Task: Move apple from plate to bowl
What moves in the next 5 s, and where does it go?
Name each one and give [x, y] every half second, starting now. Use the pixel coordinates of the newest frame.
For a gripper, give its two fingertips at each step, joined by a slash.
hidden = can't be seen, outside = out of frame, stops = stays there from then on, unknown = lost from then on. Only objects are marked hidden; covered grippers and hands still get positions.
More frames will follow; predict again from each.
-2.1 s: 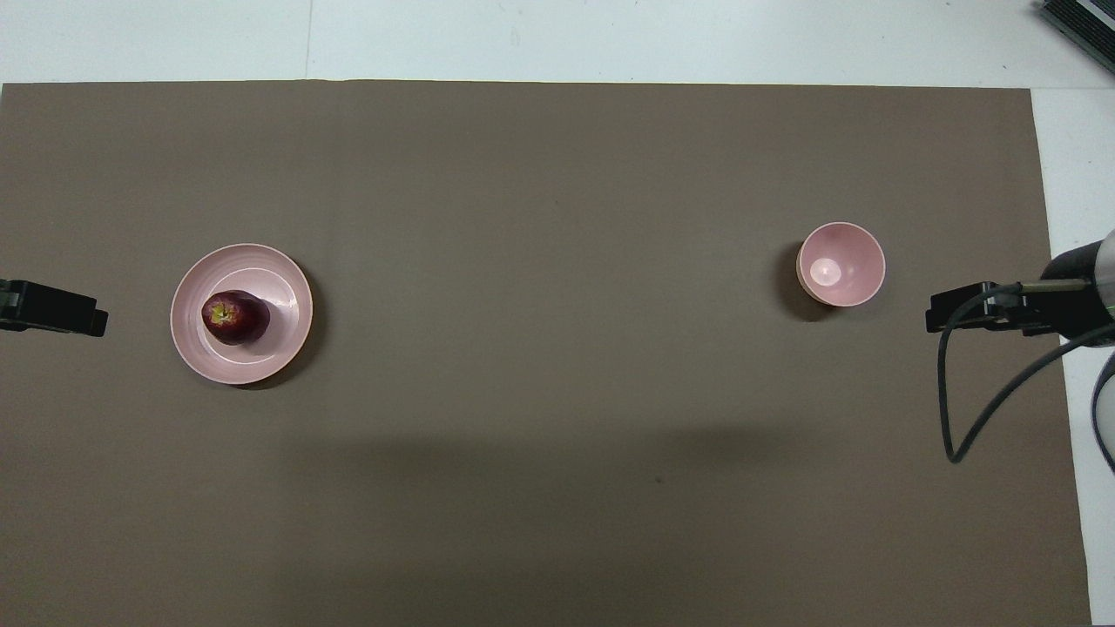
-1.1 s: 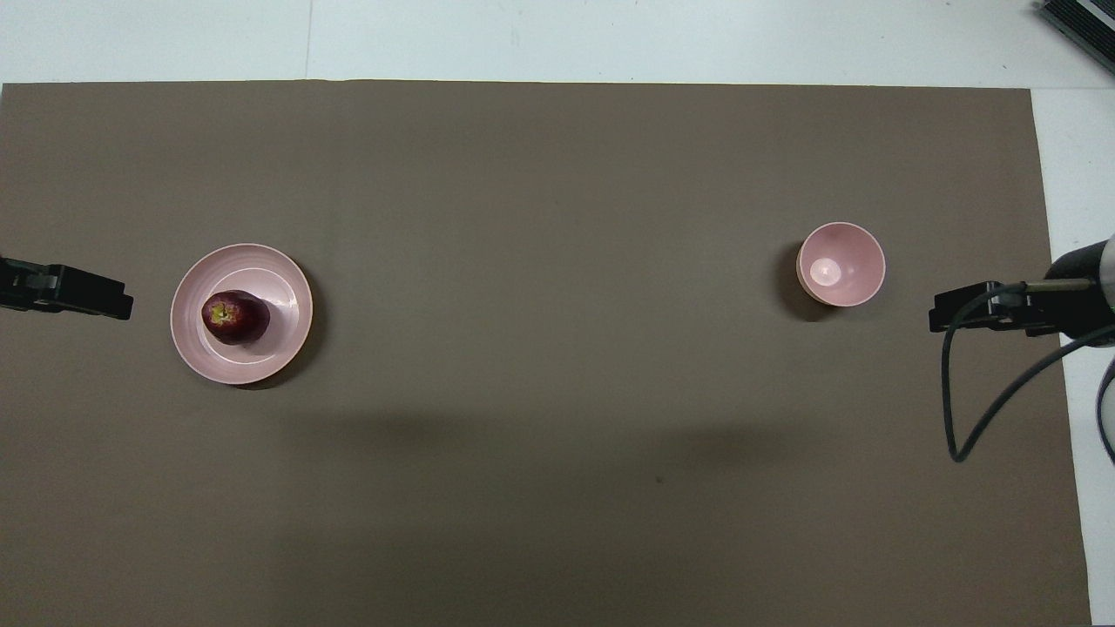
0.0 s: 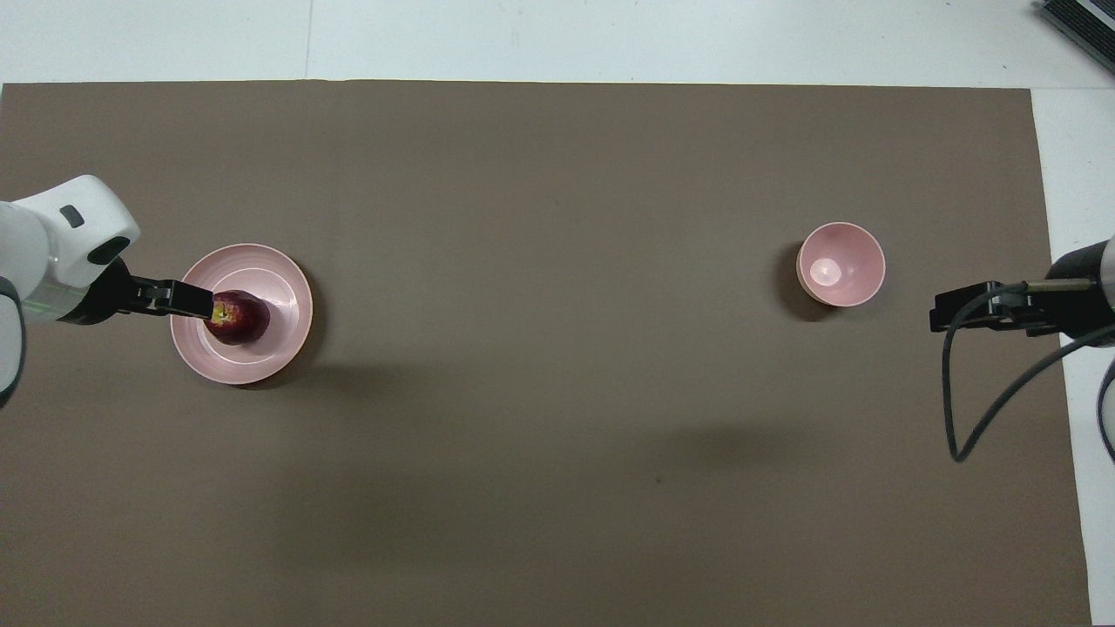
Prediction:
red apple: [235, 317] [235, 317] [235, 314] [232, 291] [207, 260] [258, 261] [320, 276] [393, 279] [473, 307] [492, 306] [519, 299]
robot's left gripper: [237, 320]/[167, 315] [265, 329]/[203, 325] [266, 329]/[208, 326] [254, 304]/[203, 300] [237, 269]/[182, 269] [282, 273]/[231, 276] [339, 283]/[299, 296] [422, 268]/[392, 303] [506, 296]/[471, 345] [519, 266]/[495, 325] [556, 275]/[533, 336]
robot's right gripper: [1020, 327]/[932, 322] [1020, 327]/[932, 322] [1020, 327]/[932, 322] [1019, 328]/[932, 323] [988, 323]/[922, 322] [840, 322]/[815, 320] [687, 309]/[667, 300] [582, 305]/[566, 292] [578, 301]/[565, 317] [620, 313]/[627, 349] [592, 318]/[602, 352]

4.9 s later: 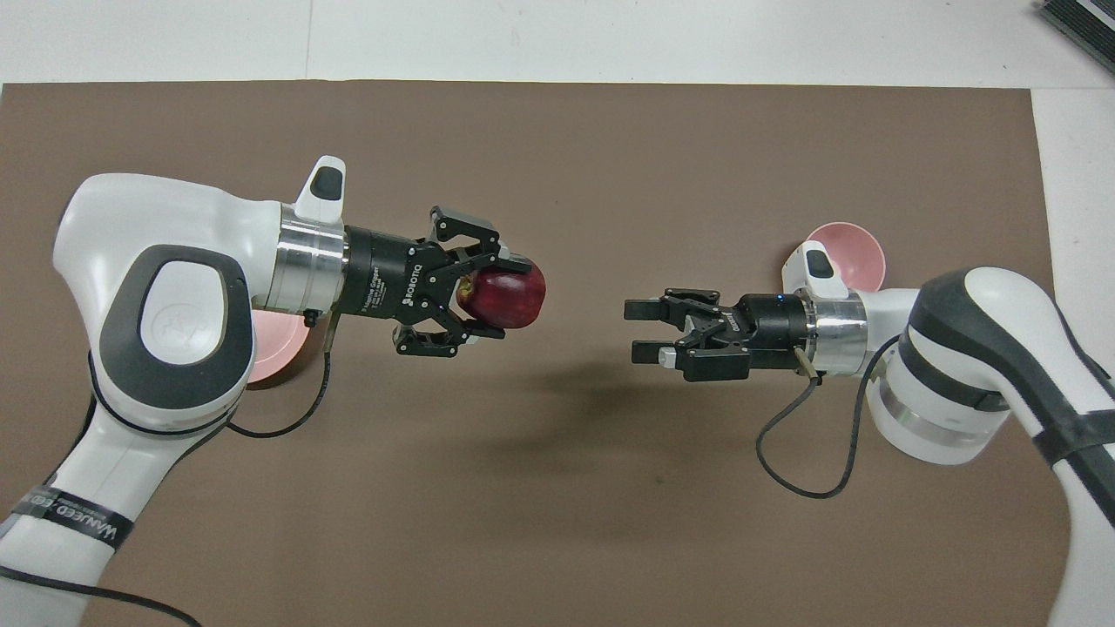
red apple: [504, 293] [559, 315] [565, 332] [580, 351] [584, 355] [584, 355] [584, 355] [580, 354] [584, 352] [720, 364] [784, 373]
robot's left gripper: [546, 272]/[524, 332] [584, 295]/[559, 356] [587, 308]/[562, 369] [603, 324]/[577, 386] [605, 329]/[579, 390] [604, 329]/[578, 391] [604, 329]/[578, 390] [602, 328]/[576, 389] [600, 316]/[570, 397] [546, 315]/[507, 385] [480, 311]/[432, 370]
robot's right gripper: [603, 313]/[613, 349] [591, 318]/[601, 347] [589, 318]/[604, 350] [574, 316]/[587, 347] [571, 322]/[583, 354] [573, 343]/[584, 376] [573, 343]/[583, 376] [571, 344]/[580, 374] [601, 345]/[610, 375] [712, 356]/[711, 390] [789, 367]/[775, 406]

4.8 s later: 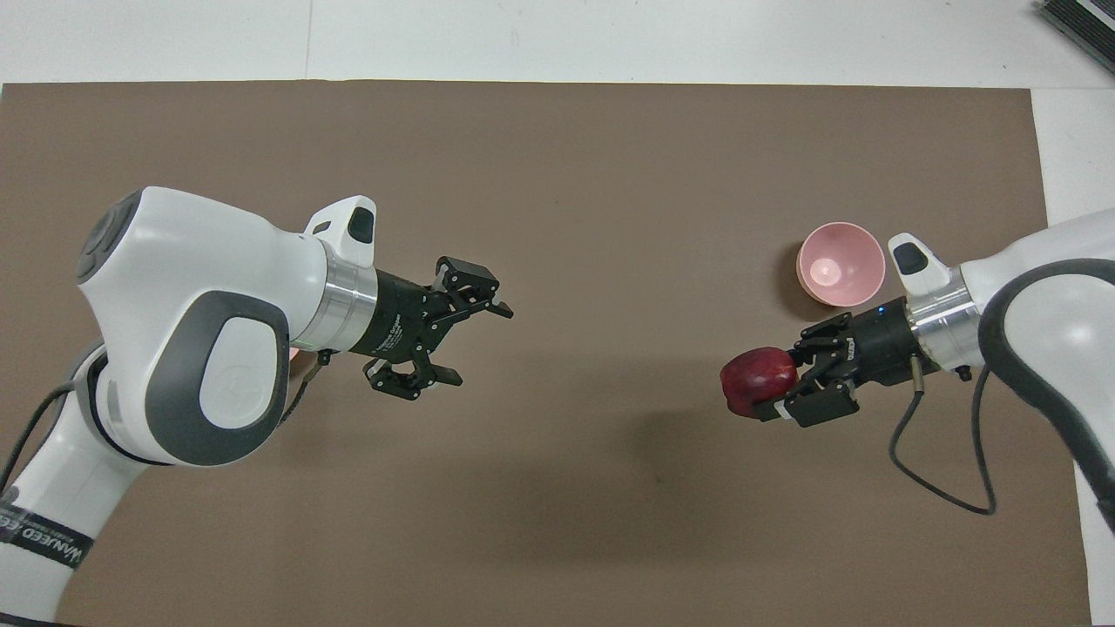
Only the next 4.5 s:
red apple: [760, 381] [817, 362] [845, 308] [866, 269] [860, 260] [843, 261] stops
robot's left gripper: [507, 312]/[462, 375] [447, 306]/[396, 360] [360, 287]/[298, 327] [275, 284]/[199, 302] [187, 286]/[99, 289] [175, 284]/[86, 287] [179, 280]/[89, 282] [138, 307]/[40, 300] [143, 317]/[45, 309] [147, 321]/[49, 312]
robot's right gripper: [760, 371]/[751, 409] [831, 351]/[808, 390] [866, 301]/[826, 338] [910, 266]/[858, 296] [883, 255]/[836, 284] [877, 252]/[828, 284] [892, 236]/[835, 272] [924, 245]/[855, 269] [1016, 266]/[925, 272] [1029, 285]/[939, 275]

